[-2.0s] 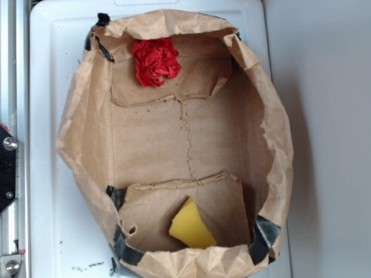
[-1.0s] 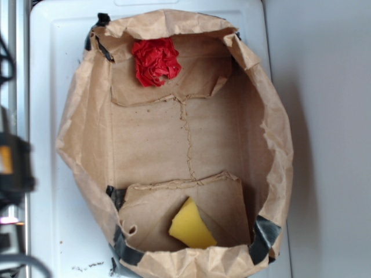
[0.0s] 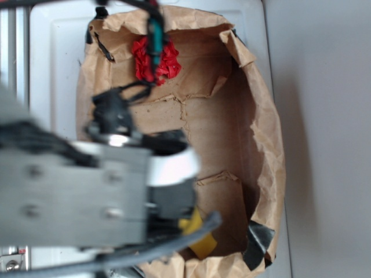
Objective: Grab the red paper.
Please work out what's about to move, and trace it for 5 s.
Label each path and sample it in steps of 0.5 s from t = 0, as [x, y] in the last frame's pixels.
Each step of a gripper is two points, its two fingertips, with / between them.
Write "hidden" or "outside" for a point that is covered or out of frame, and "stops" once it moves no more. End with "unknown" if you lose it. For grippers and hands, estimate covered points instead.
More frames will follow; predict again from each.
black robot gripper: [169, 218]/[128, 122] [194, 207]/[151, 114] [214, 194]/[171, 107] [219, 177]/[176, 100] [220, 165]/[180, 96] [220, 165]/[182, 96] [220, 165]/[183, 96] [220, 165]/[183, 96] [220, 165]/[183, 96] [214, 143]/[175, 76] [207, 122]/[168, 57]

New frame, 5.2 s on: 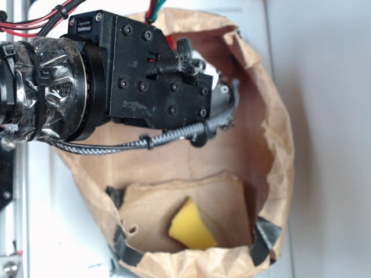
black robot gripper: [204, 113]/[165, 49] [203, 111]/[165, 49] [202, 104]/[163, 45] [202, 100]/[163, 43] [197, 95]/[161, 39] [190, 88]/[158, 34] [184, 84]/[155, 33] [180, 81]/[156, 40] [176, 74]/[161, 46] [178, 71]/[163, 43] [181, 69]/[165, 39]

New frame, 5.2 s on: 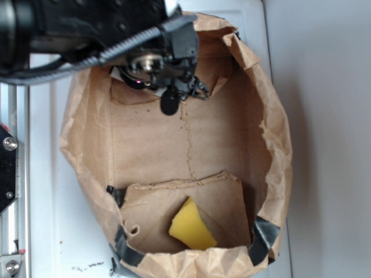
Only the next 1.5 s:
crumpled red paper: hidden [166, 63] [149, 78] [148, 109]
black robot gripper: [182, 68]/[166, 38] [174, 80]/[160, 46] [154, 97]/[144, 59] [151, 130]/[144, 89]

